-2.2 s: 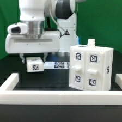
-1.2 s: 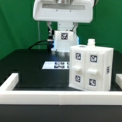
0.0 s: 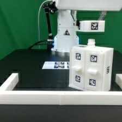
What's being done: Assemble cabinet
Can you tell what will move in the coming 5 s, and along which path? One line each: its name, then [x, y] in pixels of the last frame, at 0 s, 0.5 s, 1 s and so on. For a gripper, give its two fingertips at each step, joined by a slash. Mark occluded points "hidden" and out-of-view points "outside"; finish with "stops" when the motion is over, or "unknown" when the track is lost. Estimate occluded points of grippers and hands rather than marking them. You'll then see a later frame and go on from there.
white cabinet top block: [91, 26] [91, 29] [93, 34] [95, 39] [95, 38] [95, 38] [94, 38] [93, 38] [93, 38] [97, 38] [97, 39]
white cabinet body with doors: [91, 68] [91, 68] [92, 68] [92, 68] [92, 68] [92, 68] [92, 68] [93, 68] [93, 68] [95, 68] [96, 67]
gripper: [78, 25]/[95, 25] [81, 27]/[98, 27] [82, 34]/[99, 34] [82, 37]/[100, 37] [82, 37]/[99, 37] [82, 37]/[99, 37] [83, 37]/[101, 38] [85, 36]/[102, 38] [88, 36]/[102, 39] [95, 36]/[101, 39] [100, 36]/[102, 40]

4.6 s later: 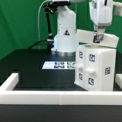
gripper: [96, 36]/[100, 39] [101, 35]/[103, 39] [103, 29]/[106, 33] [99, 30]/[115, 32] [95, 31]/[120, 31] [94, 31]/[120, 30] [96, 32]/[116, 30] [101, 33]/[110, 30] [102, 35]/[100, 31] [98, 37]/[96, 33] [97, 37]/[96, 34]

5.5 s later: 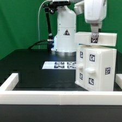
white cabinet top block: [96, 39] [97, 39] [97, 39] [98, 39] [98, 39] [102, 40] [104, 39] stops
white cabinet body with doors: [96, 67] [96, 67] [96, 67] [97, 67] [99, 67] [101, 68] [102, 68] stops
gripper: [94, 37]/[98, 34] [90, 37]/[102, 35] [88, 36]/[104, 35] [87, 36]/[106, 36] [90, 35]/[107, 36] [98, 35]/[107, 37] [103, 35]/[106, 38] [105, 30]/[111, 32] [105, 30]/[115, 33] [103, 29]/outside [100, 31]/outside

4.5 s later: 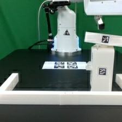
gripper: [103, 29]/outside [100, 31]/outside [102, 31]/outside [105, 34]/[118, 30] [107, 36]/[112, 31] [107, 38]/[109, 32] [106, 36]/[107, 34] [106, 35]/[107, 34] [107, 33]/[107, 32] [104, 32]/[106, 29] [102, 37]/[105, 34]

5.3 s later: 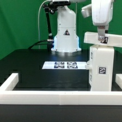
gripper: [102, 40]/[104, 36] [101, 39]/[103, 36] [99, 39]/[105, 37] [95, 39]/[109, 37] [94, 38]/[111, 37] [95, 38]/[113, 38] [96, 38]/[113, 38] [99, 39]/[113, 39] [103, 39]/[112, 39] [102, 36]/[115, 37] [103, 32]/[117, 32]

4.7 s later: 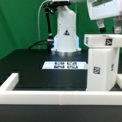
gripper: [103, 33]/[116, 32] [102, 32]/[120, 31] [99, 31]/outside [99, 31]/outside [102, 31]/outside [107, 34]/[114, 31] [111, 38]/[106, 34] [109, 39]/[102, 35] [107, 39]/[102, 36] [102, 39]/[105, 36] [97, 39]/[111, 37]

